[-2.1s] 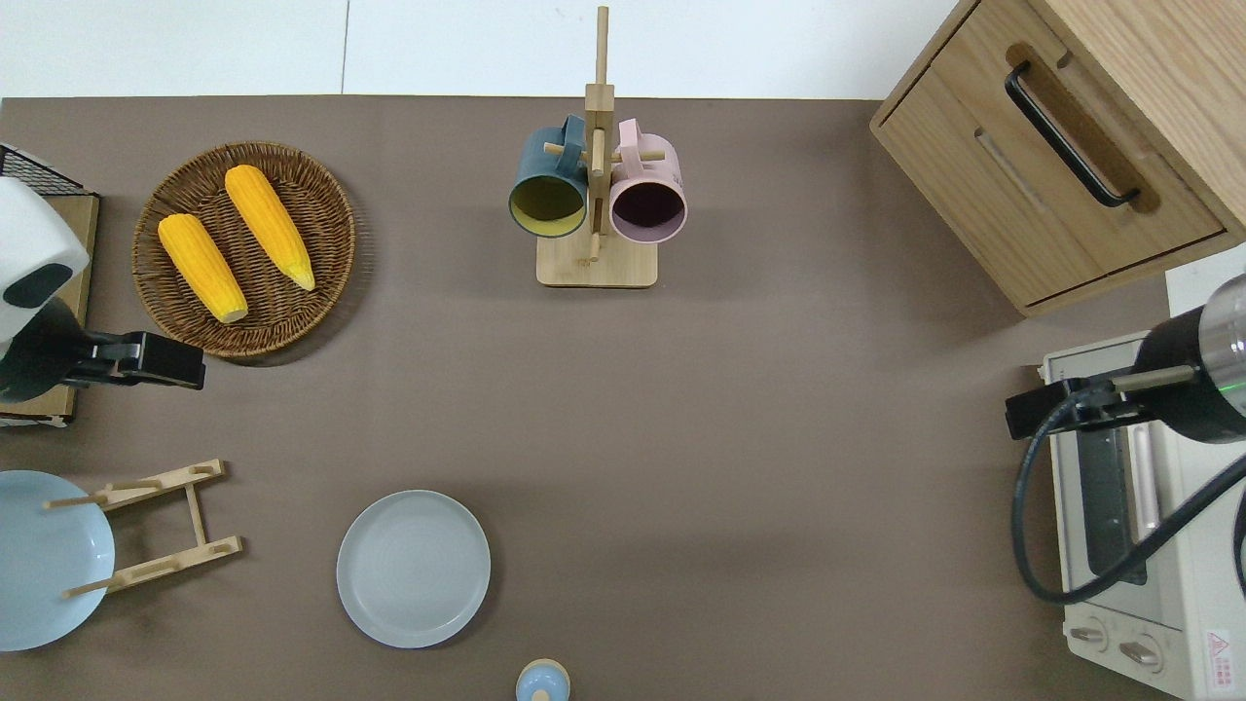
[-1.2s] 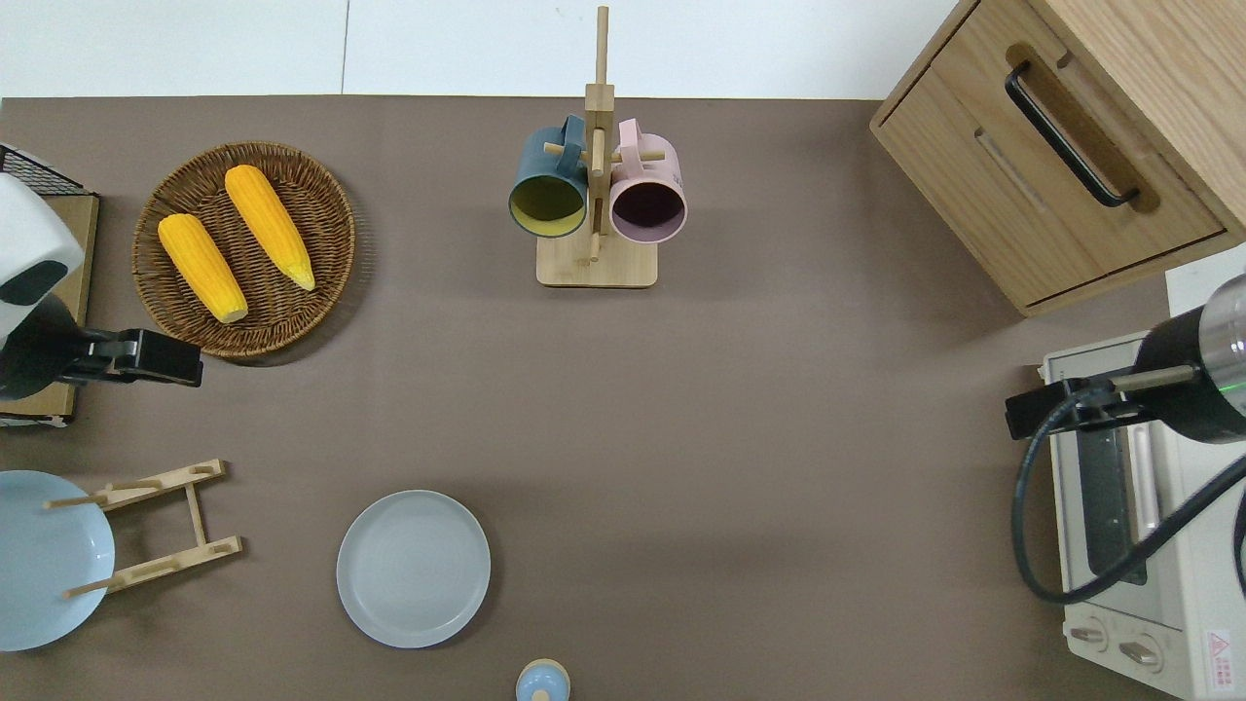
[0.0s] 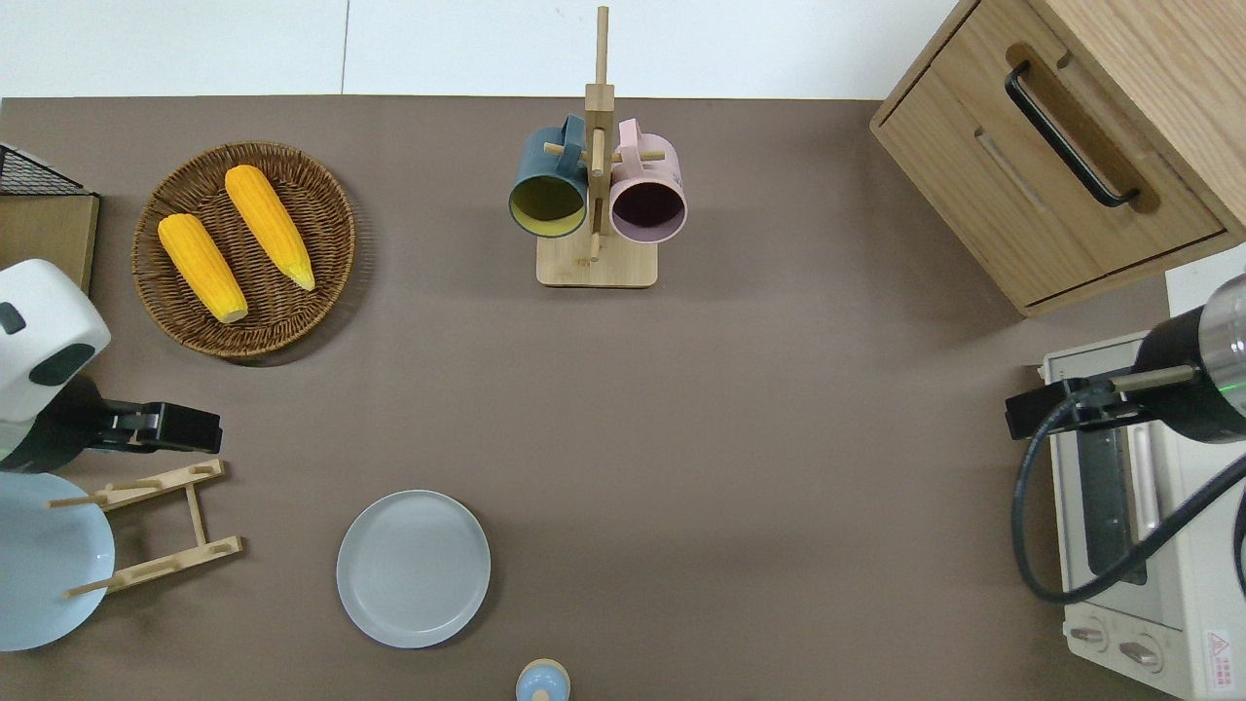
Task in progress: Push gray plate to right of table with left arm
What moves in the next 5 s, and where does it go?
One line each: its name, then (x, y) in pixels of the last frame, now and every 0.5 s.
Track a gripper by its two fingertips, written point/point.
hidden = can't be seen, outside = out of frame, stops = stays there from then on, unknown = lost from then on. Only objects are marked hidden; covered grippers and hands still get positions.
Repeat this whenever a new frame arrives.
gray plate: (413, 569) (413, 569) (413, 569) (413, 569) (413, 569) (413, 569) (413, 569) (413, 569) (410, 548) (412, 536) (432, 530)
robot's left gripper: (228, 474)/(128, 474) (273, 520)/(182, 518) (308, 536)/(225, 534) (326, 540)/(247, 538) (343, 538)/(267, 537) (361, 538)/(289, 537) (368, 535)/(297, 534) (369, 536)/(308, 535) (346, 534)/(340, 533) (344, 533)/(343, 533) (355, 533)/(354, 533)

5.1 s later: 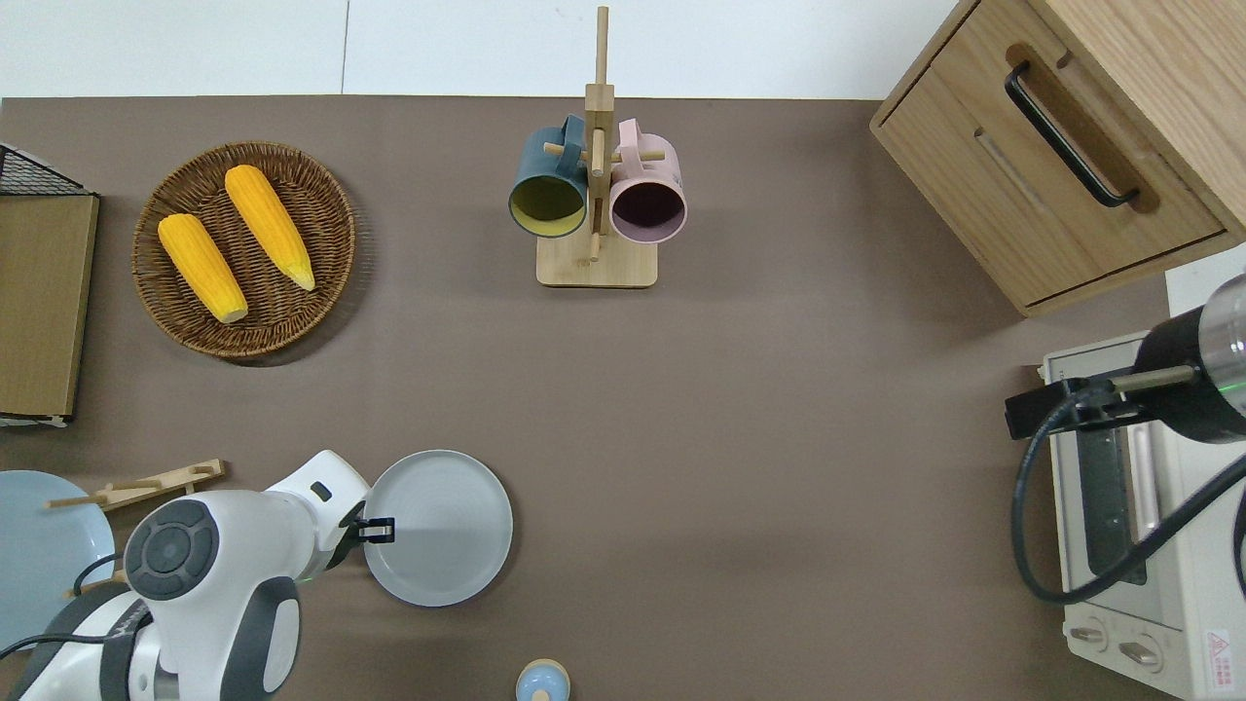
gray plate: (438, 528) (478, 524) (529, 522) (616, 522) (683, 513) (743, 502) (766, 498) stops
robot's left gripper: (367, 532)/(366, 532) (435, 531)/(434, 531) (508, 528)/(507, 528) (587, 533)/(586, 533) (643, 525)/(642, 525) (686, 520)/(685, 520) (700, 514)/(699, 514) (714, 501)/(671, 512) (717, 497)/(650, 512) (666, 477)/(596, 489) (577, 460)/(501, 466)

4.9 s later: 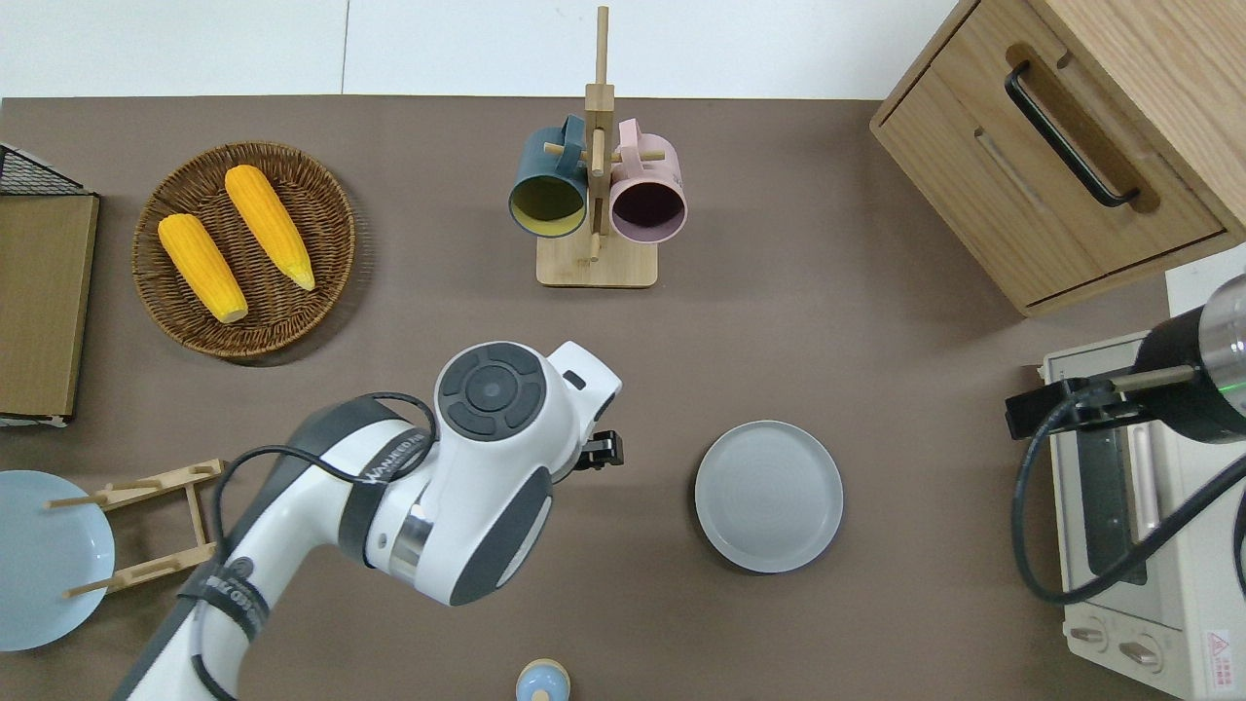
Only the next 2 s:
robot's left gripper: (592, 462)/(516, 469) (472, 446)/(391, 448) (355, 419)/(268, 415) (241, 409)/(149, 391) (168, 394)/(65, 374)

